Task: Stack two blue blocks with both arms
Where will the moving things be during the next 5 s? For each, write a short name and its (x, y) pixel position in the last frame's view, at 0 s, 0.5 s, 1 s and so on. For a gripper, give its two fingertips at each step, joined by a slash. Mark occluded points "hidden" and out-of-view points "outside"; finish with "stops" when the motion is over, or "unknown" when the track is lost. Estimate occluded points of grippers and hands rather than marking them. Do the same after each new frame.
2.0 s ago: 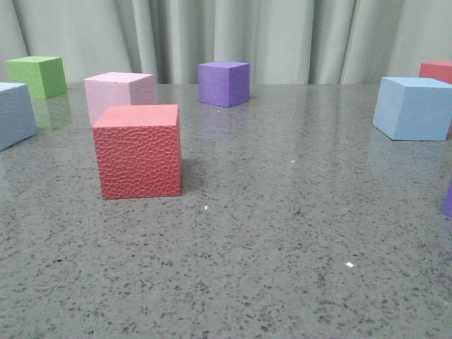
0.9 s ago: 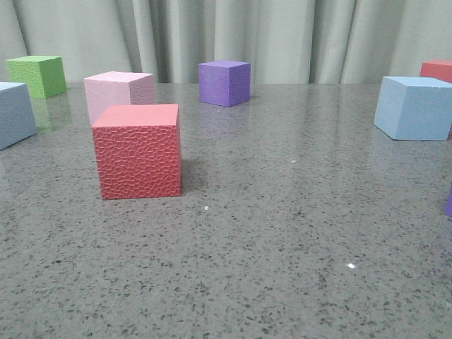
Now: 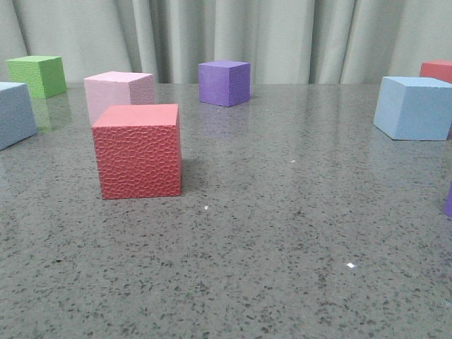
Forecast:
light blue block: (414, 108) (414, 108) (414, 108) (414, 108) (414, 108) (414, 108) (412, 108) (411, 108) (363, 77) (274, 76) (242, 91)
robot's right gripper: outside outside outside outside (398, 39)/outside (384, 82)/(443, 88) (378, 102)/(434, 108) (385, 103)/(427, 107) (334, 61)/(375, 70) (245, 68)/(285, 80) (222, 77)/(260, 90)

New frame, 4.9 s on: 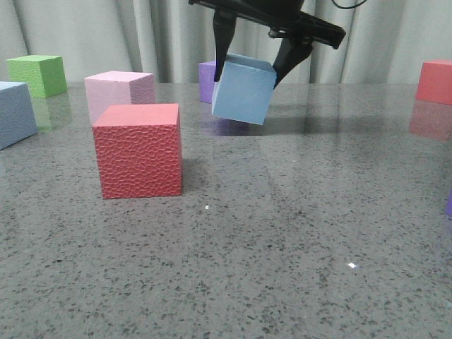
light blue block: (244, 89) (238, 101) (235, 106) stops
light blue block: (0, 115) (0, 115) (0, 115) (0, 115) (0, 115) (0, 115) (0, 115) (0, 115) (0, 113) (38, 72) (86, 21)
robot's right gripper: (223, 79)/(261, 91) (218, 76)/(259, 91) (216, 72)/(261, 88) (249, 37)/(300, 51) outside/(409, 0) outside outside stops

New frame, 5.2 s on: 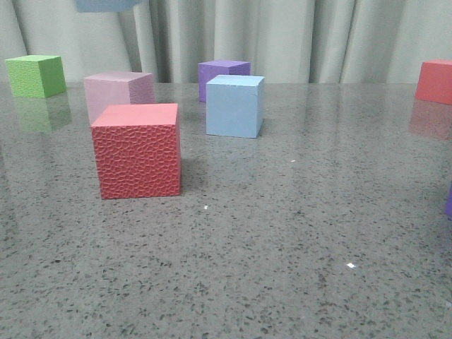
light blue block: (105, 0) (193, 29) (232, 45) (233, 51) (235, 55) stops
robot's left gripper: outside (199, 2)/outside (214, 14)/(250, 2) (212, 20)/(254, 7) outside outside outside outside outside outside outside

